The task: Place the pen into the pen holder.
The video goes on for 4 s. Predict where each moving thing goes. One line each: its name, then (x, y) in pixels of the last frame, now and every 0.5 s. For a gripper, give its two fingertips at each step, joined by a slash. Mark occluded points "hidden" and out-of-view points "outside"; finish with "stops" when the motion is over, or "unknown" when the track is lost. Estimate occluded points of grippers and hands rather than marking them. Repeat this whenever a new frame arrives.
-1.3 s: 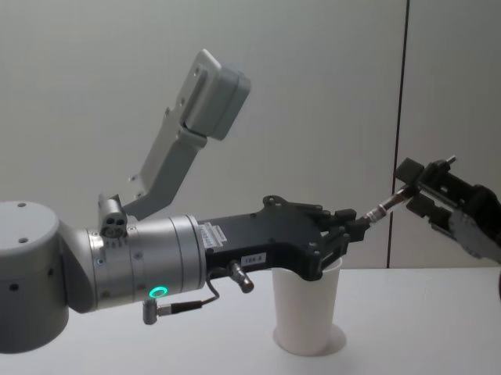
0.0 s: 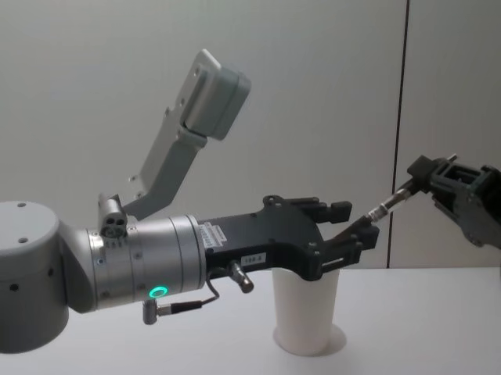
black and silver pen: (387, 205) (386, 198) (384, 191) (366, 187) (348, 184) hidden hidden hidden hidden
left gripper: (351, 210)/(377, 232) (345, 206)/(383, 239) (339, 202)/(389, 247) stops
right gripper: (412, 165)/(414, 177) (404, 157)/(407, 168) (397, 150)/(400, 159) (375, 148)/(379, 155) (352, 146)/(358, 151) (329, 164)/(336, 168) (305, 181)/(314, 186) (299, 180)/(313, 187) (300, 178)/(315, 186)

